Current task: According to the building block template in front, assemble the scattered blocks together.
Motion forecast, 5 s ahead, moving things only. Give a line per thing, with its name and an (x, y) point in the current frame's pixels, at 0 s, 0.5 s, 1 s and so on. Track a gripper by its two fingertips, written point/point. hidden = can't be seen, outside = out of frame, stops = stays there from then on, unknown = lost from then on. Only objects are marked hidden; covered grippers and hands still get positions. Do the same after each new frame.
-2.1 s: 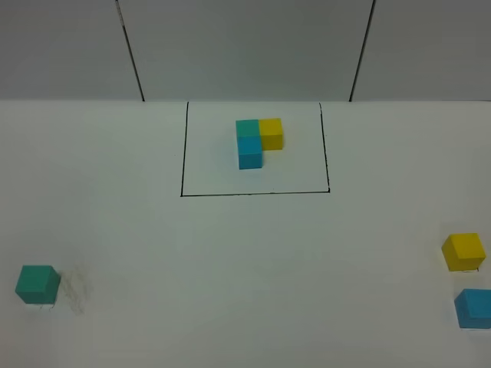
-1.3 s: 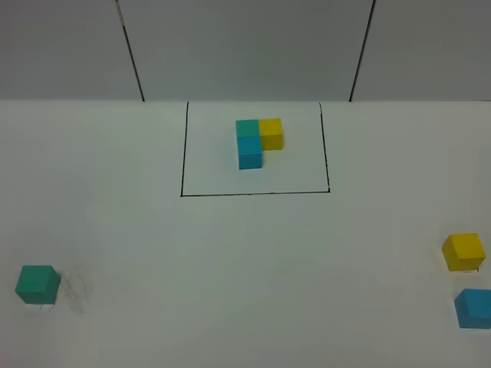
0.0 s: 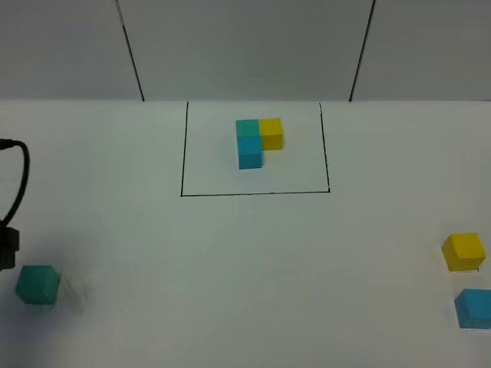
green cube: (38, 284) (38, 284) (38, 284) (38, 284) (77, 268) (176, 227) (220, 230) (244, 241) stops
left gripper: (4, 267)/(0, 270) (27, 266)/(0, 269) (41, 276)/(1, 279) (54, 285)/(3, 289) (86, 282)/(58, 281) (165, 256)/(175, 246) (207, 259)/(222, 248) (232, 268)/(246, 258) (231, 269)/(244, 258) (235, 263)/(246, 257) (217, 193)/(237, 191)

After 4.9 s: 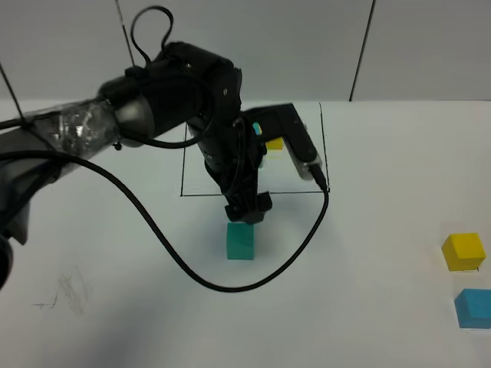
left gripper: (239, 219)/(257, 219) (186, 158)/(209, 154) outside outside outside outside outside outside outside outside outside

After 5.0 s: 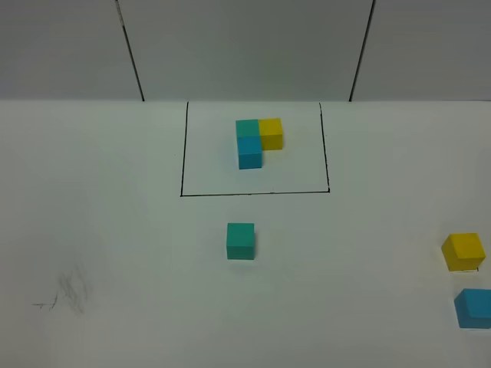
yellow cube: (463, 251) (463, 251) (463, 251) (463, 251) (463, 251) (464, 252) (447, 247) (380, 220) (314, 221) (289, 224) (269, 226)
right gripper: outside outside (474, 212)/(489, 207) (456, 235)/(489, 229) (444, 247)/(489, 242) (443, 261)/(489, 254) (436, 257)/(466, 242) (380, 239)/(389, 214) (314, 238)/(316, 210) (288, 241)/(291, 214) (269, 243)/(272, 215)

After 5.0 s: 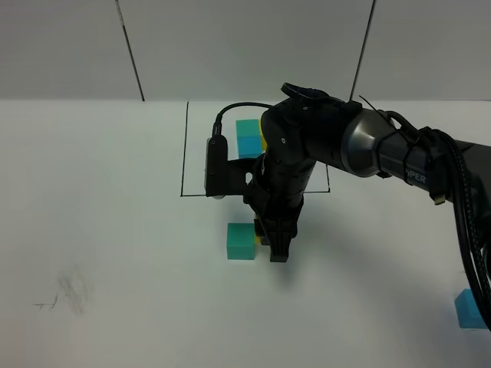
yellow cube: (269, 226) (269, 234) (269, 238) (277, 240) (275, 240) (267, 241) (266, 240) (266, 237) stops
right gripper: (269, 243)/(272, 215) (270, 249)/(271, 222) (271, 253)/(270, 226) (278, 258)/(278, 228) (276, 258)/(275, 228) (269, 258)/(266, 229) (271, 262)/(269, 223) (308, 241)/(320, 204) (392, 248)/(430, 227) (442, 289)/(489, 279) (446, 310)/(489, 303)

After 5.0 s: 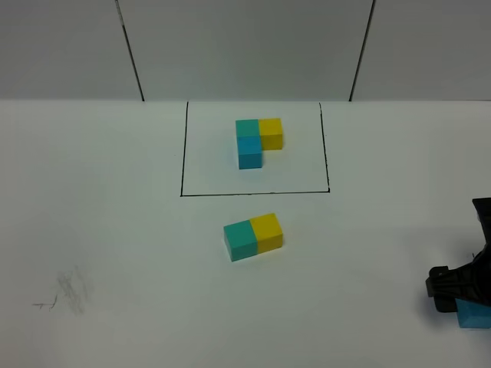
blue cube: (476, 308) (474, 310) (454, 298) (398, 289) (328, 289) (257, 290) (248, 283) (253, 275) (251, 269) (248, 269) (251, 263)
right gripper: (445, 310)/(489, 302) (452, 317)/(489, 310) (438, 308)/(475, 301) (382, 299)/(421, 291) (311, 298)/(350, 289) (239, 297)/(279, 286) (227, 291)/(271, 279) (229, 285)/(278, 270) (228, 278)/(276, 262) (225, 278)/(274, 261) (227, 271)/(276, 258)

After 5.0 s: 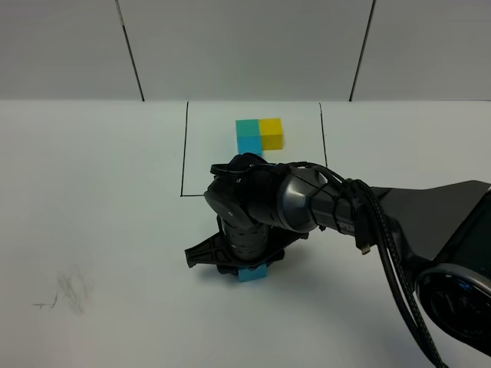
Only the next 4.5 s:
right gripper: (227, 271)/(276, 258) (229, 268)/(278, 257) (227, 268)/(278, 258) (220, 267)/(288, 255) (238, 242)/(321, 219) outside outside outside outside outside

